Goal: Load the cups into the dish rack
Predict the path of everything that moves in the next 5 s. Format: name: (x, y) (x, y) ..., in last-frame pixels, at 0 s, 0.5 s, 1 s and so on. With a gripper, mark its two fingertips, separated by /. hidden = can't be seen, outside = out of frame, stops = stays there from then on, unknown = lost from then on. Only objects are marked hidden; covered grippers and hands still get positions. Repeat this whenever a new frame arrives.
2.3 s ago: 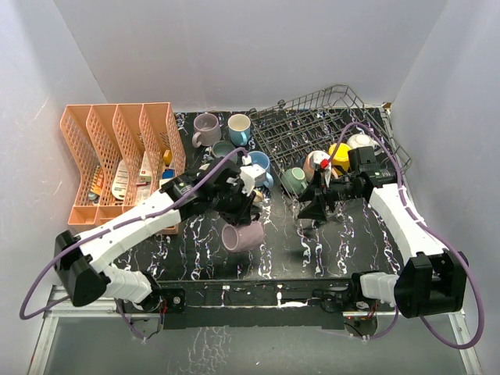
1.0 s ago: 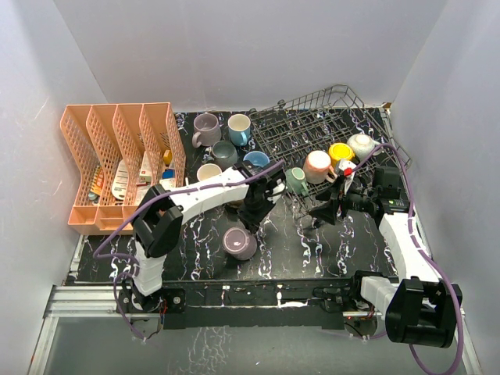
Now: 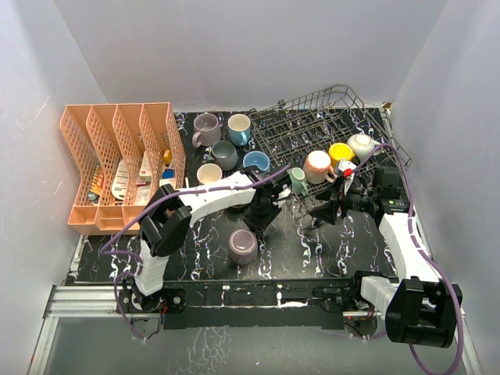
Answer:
mauve mug: (243, 246) (244, 246) (244, 246) (244, 246) (244, 246) (244, 246) (244, 246) (244, 247) (243, 247) (242, 247) (254, 236)
robot's left gripper: (254, 234)/(258, 237) (261, 223)/(268, 228) (243, 203)/(263, 215) (226, 204)/(248, 211) (209, 215)/(232, 216) (203, 216)/(226, 215) (199, 216)/(221, 214) (198, 217)/(219, 215) (197, 218)/(218, 216) (197, 218)/(217, 216) (195, 216)/(215, 214)
robot's right gripper: (309, 211)/(315, 196) (309, 212)/(314, 197) (308, 215)/(312, 199) (309, 220)/(311, 203) (294, 224)/(288, 202) (270, 237)/(258, 219) (261, 242)/(251, 226) (260, 245)/(253, 234) (257, 243)/(253, 236) (257, 244)/(255, 240) (267, 238)/(265, 234)

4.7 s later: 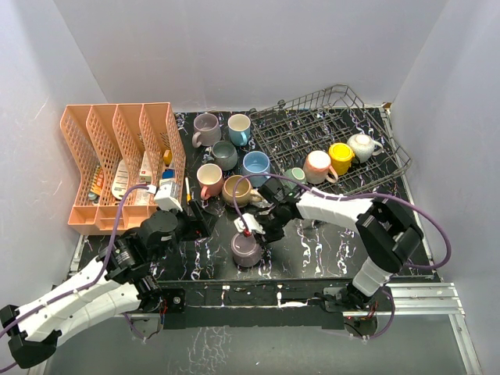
mauve mug: (246, 249) (260, 225) (283, 182) (298, 131) (318, 106) (329, 105) stops
robot's left gripper: (196, 218)/(217, 215) (194, 216)/(213, 213) (195, 214)/(214, 212) (195, 218)/(214, 215) (193, 216)/(212, 213) (197, 214)/(218, 212) (203, 212)/(224, 209) (211, 204)/(234, 202) (234, 166)/(258, 156) (278, 165)/(302, 147) (298, 177)/(324, 163)
robot's right gripper: (261, 246)/(259, 242) (274, 228)/(273, 224) (295, 190)/(295, 186) (308, 142)/(310, 139) (324, 119)/(327, 118) (333, 119)/(336, 118) (332, 118)/(336, 118) (330, 110)/(343, 107) (324, 97)/(340, 90) (319, 138)/(335, 127) (319, 159)/(334, 148)

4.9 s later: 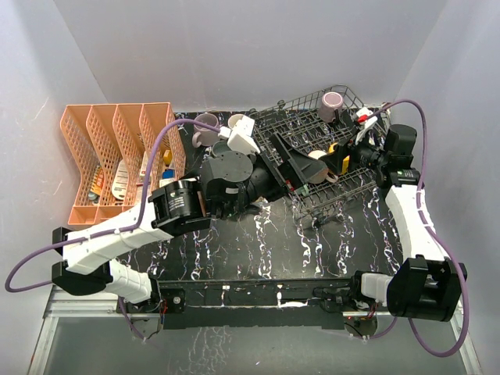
round tan mug: hidden (240, 191) (240, 191) (240, 191) (240, 191) (240, 191) (240, 191) (239, 192) (239, 196) (236, 209) (239, 210)
robot's left gripper: (297, 177)/(323, 162) (292, 167)/(319, 155) (258, 189)/(285, 196) (233, 182)/(245, 183) (235, 186)/(244, 184) (238, 179)/(243, 176) (239, 177)/(246, 174) (240, 183)/(246, 180) (249, 193)/(253, 192) (246, 213)/(248, 213) (242, 210)/(251, 212)
robot's right gripper: (319, 158)/(333, 147) (323, 160)/(337, 149) (320, 170)/(332, 158) (316, 182)/(327, 170) (315, 187)/(325, 174) stops

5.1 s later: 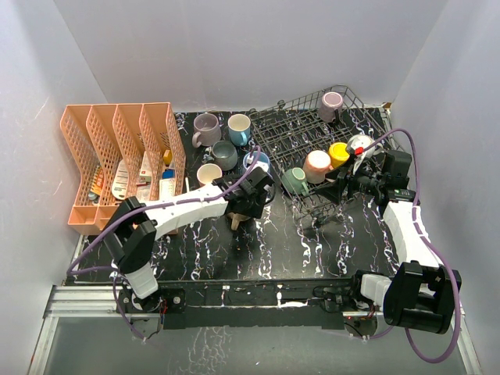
round tan mug: (240, 209) (240, 208) (240, 208) (239, 209) (240, 207) (248, 191) (259, 163) (270, 143) (275, 136) (276, 135) (275, 147)
robot's left gripper: (241, 208)/(254, 212) (249, 195)/(259, 198) (249, 205)/(256, 206) (253, 209)/(255, 209) (251, 207)/(253, 207) (254, 191)/(255, 191) (261, 160)/(262, 160) (270, 139)/(270, 140) (274, 136)/(274, 136) (274, 133)/(273, 133) (262, 144)/(261, 148)
robot's right gripper: (315, 189)/(325, 175) (315, 189)/(325, 175) (315, 189)/(324, 175) (315, 190)/(324, 177) (313, 192)/(321, 178) (310, 193)/(313, 179) (297, 178)/(298, 168) (281, 180)/(279, 175) (274, 165)/(271, 165) (273, 161)/(272, 161) (274, 173)/(274, 173)

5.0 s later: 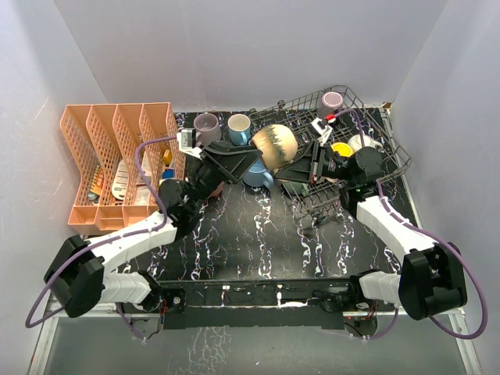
round tan mug: (275, 148) (281, 148) (302, 108) (307, 111) (311, 114) stops
robot's left gripper: (260, 145)/(260, 149) (230, 156)/(235, 162) (211, 185)/(223, 186) (196, 207)/(209, 205) (197, 207)/(212, 204) (199, 205)/(214, 202) (200, 204)/(215, 200) (199, 205)/(213, 201) (205, 190)/(221, 182) (242, 123)/(258, 100) (247, 116)/(262, 91)
robot's right gripper: (275, 173)/(274, 174) (281, 172)/(281, 173) (300, 129)/(302, 128) (310, 128)/(314, 128) (314, 131)/(317, 130) (312, 126)/(319, 125) (310, 125)/(320, 122) (310, 106)/(323, 100) (314, 123)/(328, 111) (336, 162)/(351, 146) (332, 177)/(343, 161)

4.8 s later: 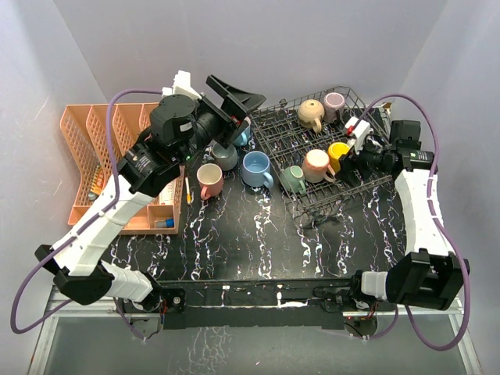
robot's left gripper: (247, 122)/(262, 97) (256, 117)/(271, 95) (296, 122)/(317, 104) (263, 164)/(288, 165) (231, 208)/(252, 209) (231, 209)/(251, 209) (231, 210)/(250, 210) (229, 210)/(248, 209) (229, 210)/(247, 209) (220, 208)/(242, 209) (210, 187)/(233, 188)
robot's right gripper: (334, 175)/(346, 160) (333, 185)/(338, 165) (335, 193)/(338, 172) (335, 209)/(332, 187) (335, 209)/(331, 191) (332, 207)/(330, 198) (333, 201)/(333, 198) (327, 211)/(326, 208) (320, 237)/(318, 232) (302, 216)/(301, 206) (295, 208)/(295, 196)

